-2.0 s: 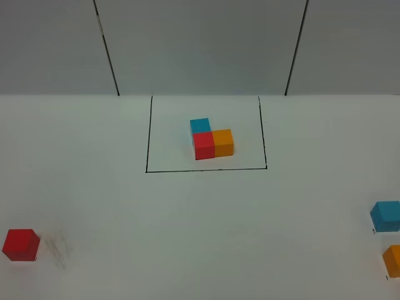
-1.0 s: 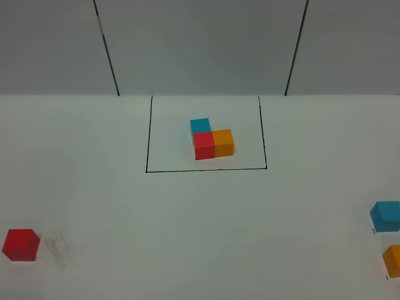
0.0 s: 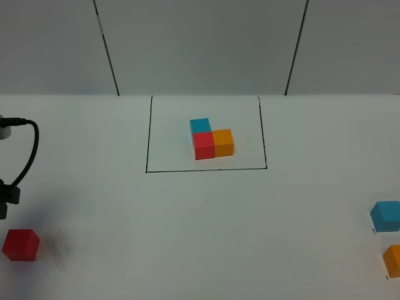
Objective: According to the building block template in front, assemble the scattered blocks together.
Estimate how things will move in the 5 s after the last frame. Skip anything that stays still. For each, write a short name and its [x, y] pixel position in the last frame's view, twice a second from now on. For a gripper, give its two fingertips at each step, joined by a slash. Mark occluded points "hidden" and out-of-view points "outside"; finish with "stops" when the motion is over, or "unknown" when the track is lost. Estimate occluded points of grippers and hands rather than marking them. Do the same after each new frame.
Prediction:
red cube: [21, 245] [21, 245] [21, 245] [21, 245] [23, 244] [66, 208] [154, 209] [168, 239] [176, 247] [177, 242] [177, 243]
left gripper: [3, 218]/[0, 218] [25, 242]/[0, 243] [33, 247]/[0, 249] [39, 250]/[0, 252] [36, 251]/[9, 251] [73, 218]/[56, 203] [154, 224]/[151, 200] [169, 253]/[167, 228] [177, 260]/[176, 235] [179, 255]/[178, 230] [180, 258]/[178, 229]

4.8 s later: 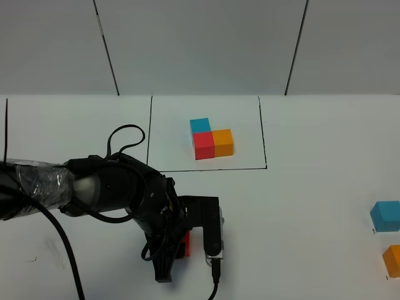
left gripper: [179, 254]/[178, 230] [181, 263]/[178, 229] [182, 270]/[178, 227] outside outside outside outside outside outside outside outside

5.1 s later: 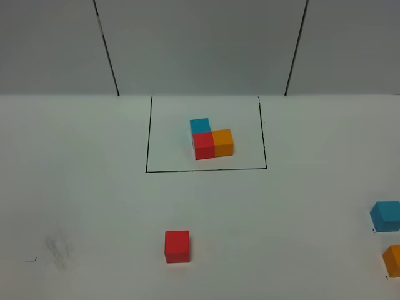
orange cube: [398, 261] [398, 261] [398, 261] [398, 261] [398, 261] [398, 261] [398, 261] [399, 261] [388, 251] [333, 246] [257, 226]
right gripper: outside outside outside outside [399, 257]/[399, 257] [390, 261]/[399, 261] [383, 265]/[399, 265] [389, 269]/[399, 265] [380, 261]/[395, 250] [331, 263]/[337, 238] [255, 240]/[256, 216]

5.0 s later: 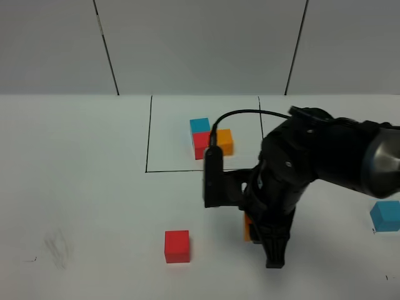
orange cube: [257, 226] [229, 232] [213, 236] [210, 239] [205, 240] [205, 242] [205, 244] [203, 245] stops
right gripper: [255, 240]/[256, 216] [228, 245]/[227, 222] [210, 248]/[210, 225] [205, 250]/[207, 228] [198, 249]/[202, 228] [198, 251]/[202, 230] [198, 253]/[202, 232] [196, 256]/[200, 234] [196, 257]/[200, 235] [197, 267]/[200, 228] [209, 255]/[218, 217]

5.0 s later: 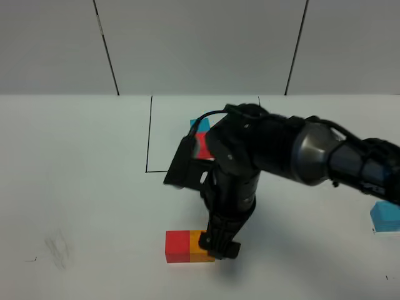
blue cube: [388, 216] [388, 216] [388, 216] [388, 216] [388, 216] [388, 216] [356, 172] [270, 157] [214, 170] [197, 186] [185, 201]
right gripper: [211, 254]/[220, 216] [280, 230]/[303, 208] [350, 206]/[387, 199] [368, 210]/[399, 206] [365, 222]/[399, 217] [372, 225]/[399, 220] [343, 180]/[369, 177] [256, 163]/[284, 165] [200, 178]/[228, 178] [183, 194]/[210, 193] [172, 209]/[199, 208]

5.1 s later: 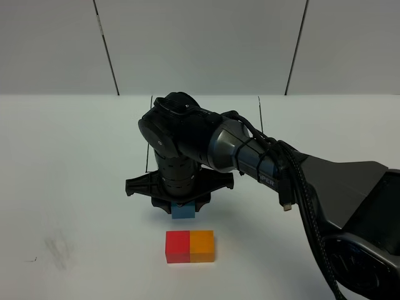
blue cube: [183, 204] [182, 208] [175, 216] [179, 218] [179, 220] [178, 224] [177, 226] stops
right gripper: [170, 212]/[197, 210] [169, 216]/[196, 215] [162, 224]/[188, 223] [165, 225]/[192, 223] [166, 227]/[193, 225] [165, 231]/[192, 229] [164, 234]/[191, 232] [164, 235]/[191, 233] stops

